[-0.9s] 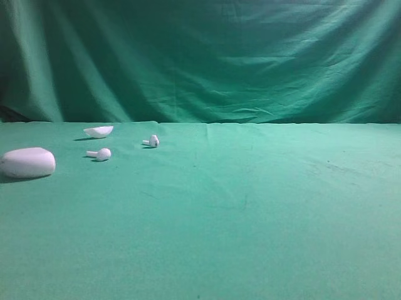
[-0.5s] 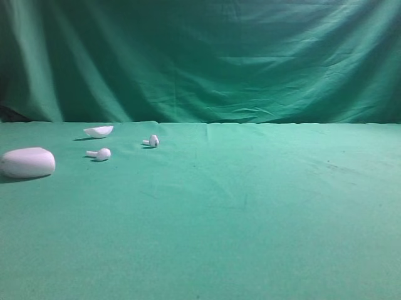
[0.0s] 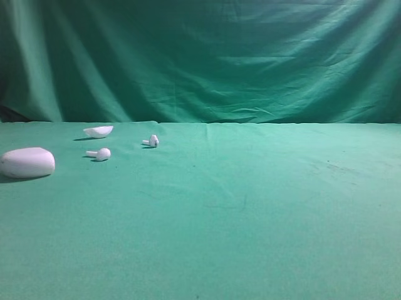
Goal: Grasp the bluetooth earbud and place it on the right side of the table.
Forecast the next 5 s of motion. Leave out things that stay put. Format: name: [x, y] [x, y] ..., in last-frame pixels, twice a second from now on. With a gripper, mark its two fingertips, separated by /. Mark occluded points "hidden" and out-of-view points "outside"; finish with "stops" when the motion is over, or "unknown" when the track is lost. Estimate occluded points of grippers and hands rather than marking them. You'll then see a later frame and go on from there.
black robot gripper: outside outside outside outside outside [207, 66]/[221, 68] [146, 112]/[181, 112] [138, 140]/[171, 137] [149, 145]/[164, 144] outside outside

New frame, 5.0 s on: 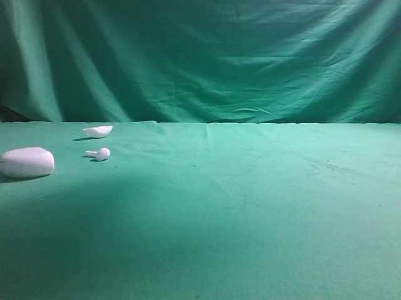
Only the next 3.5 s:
black robot gripper: outside outside [400, 156]/[400, 156] [391, 145]/[400, 144] outside outside outside outside

